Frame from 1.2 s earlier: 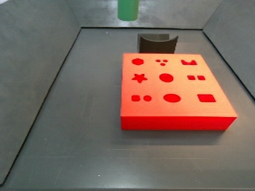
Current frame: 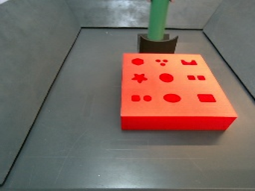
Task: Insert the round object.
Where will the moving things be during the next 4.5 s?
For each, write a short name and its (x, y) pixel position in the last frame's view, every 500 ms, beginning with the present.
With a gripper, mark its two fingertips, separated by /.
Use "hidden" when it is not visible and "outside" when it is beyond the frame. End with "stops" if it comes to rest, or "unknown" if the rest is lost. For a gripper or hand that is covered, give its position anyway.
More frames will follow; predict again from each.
green cylinder peg: (158, 15) (168, 24) (179, 33) (180, 45) (170, 57) (170, 58) (173, 58) (171, 60) (167, 67) (165, 75)
gripper: (170, 1)/(149, 1) (188, 8)/(168, 8) (195, 22)/(176, 22) (187, 41)/(168, 39) (180, 55)/(163, 52) (178, 55)/(161, 51) (182, 55)/(166, 51) (181, 54)/(165, 50) (176, 65)/(161, 60) (173, 76)/(159, 70)

